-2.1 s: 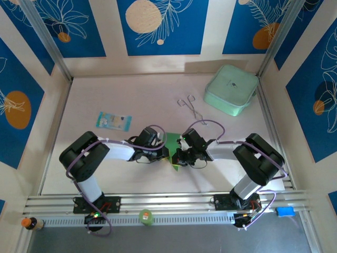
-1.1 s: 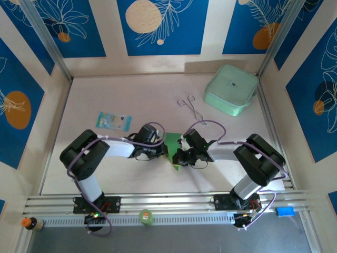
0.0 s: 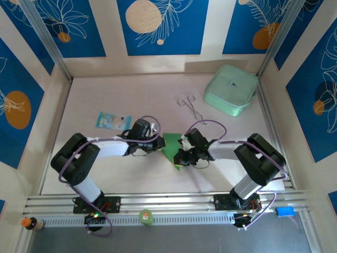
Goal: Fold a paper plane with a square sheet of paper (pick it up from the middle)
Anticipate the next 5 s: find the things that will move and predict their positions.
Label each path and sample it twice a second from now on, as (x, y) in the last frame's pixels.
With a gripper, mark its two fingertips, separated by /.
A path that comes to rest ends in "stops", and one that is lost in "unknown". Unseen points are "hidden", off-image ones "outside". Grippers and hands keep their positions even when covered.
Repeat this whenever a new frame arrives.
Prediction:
robot's left gripper: (165, 145)/(166, 145) (169, 151)/(169, 151) (169, 151)/(169, 151) (169, 151)/(169, 151) (166, 152)/(167, 151) (163, 155)/(165, 154) (152, 146)/(158, 143) (153, 149)/(159, 146) (153, 149)/(159, 146) (153, 149)/(159, 146) (155, 149)/(162, 145)
robot's right gripper: (175, 163)/(175, 163) (175, 163)/(175, 163) (170, 159)/(170, 159) (178, 168)/(178, 168) (185, 167)/(185, 167) (184, 159)/(186, 159) (175, 153)/(179, 154) (173, 152)/(176, 153) (175, 152)/(175, 152) (177, 150)/(177, 151) (178, 150)/(178, 150)

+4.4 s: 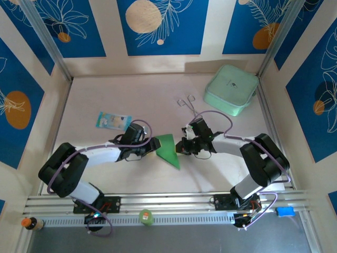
robot's left gripper: (153, 149)/(159, 145) (155, 149)/(161, 145) (157, 149)/(162, 145) (160, 146)/(163, 144) (162, 144)/(162, 144) (159, 145)/(159, 145) (157, 142)/(157, 142) (157, 144)/(159, 142) (160, 144)/(161, 143) stops
robot's right gripper: (176, 151)/(176, 151) (178, 150)/(178, 150) (179, 151)/(179, 151) (179, 150)/(179, 150) (179, 150)/(180, 150) (180, 146)/(183, 148) (176, 151)/(181, 150) (176, 154)/(180, 152) (171, 158)/(175, 154) (168, 159)/(171, 155) (169, 158)/(171, 155)

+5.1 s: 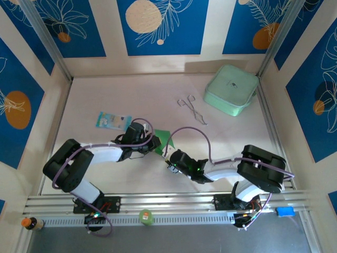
robot's left gripper: (160, 144)/(161, 143) (161, 143)/(161, 142) (161, 143)/(161, 142) (156, 145)/(162, 141) (158, 142)/(160, 141) (158, 144)/(158, 144) (158, 144)/(158, 144) (158, 144)/(158, 144) (156, 145)/(159, 143) (151, 141)/(158, 136) (151, 140)/(157, 136)

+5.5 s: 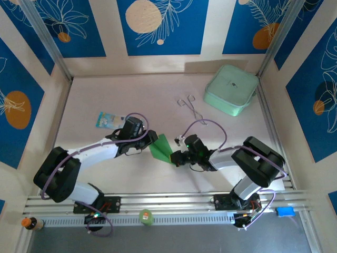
green paper sheet: (161, 149) (162, 149) (163, 149) (164, 149) (165, 149) stops
robot's left gripper: (152, 141)/(156, 137) (156, 142)/(157, 142) (161, 146)/(161, 146) (163, 145)/(164, 144) (164, 146)/(165, 145) (167, 146)/(167, 146) (168, 145)/(169, 145) (168, 145)/(169, 144) (163, 148)/(164, 148) stops

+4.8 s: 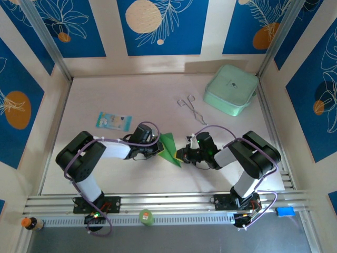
robot's left gripper: (163, 150)/(164, 150) (164, 149)/(164, 149) (167, 145)/(168, 145) (170, 146)/(170, 146) stops
robot's right gripper: (175, 156)/(175, 156) (175, 156)/(175, 156) (175, 155)/(175, 155) (175, 154)/(175, 154) (175, 154)/(175, 154) (175, 154)/(175, 154) (174, 156)/(175, 157) (176, 159)/(178, 160) (177, 161)/(178, 161) (179, 163)/(181, 164) (180, 164)/(181, 165)

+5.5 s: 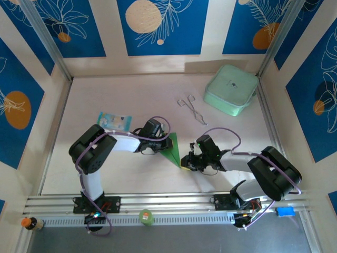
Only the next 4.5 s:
robot's right gripper: (181, 165)/(182, 166) (182, 166)/(182, 166) (183, 160)/(184, 161) (172, 155)/(172, 156) (174, 158)/(174, 158) (177, 160)/(177, 160) (177, 158)/(177, 158) (175, 160)/(175, 160) (177, 162)/(177, 162) (181, 166)/(181, 166)

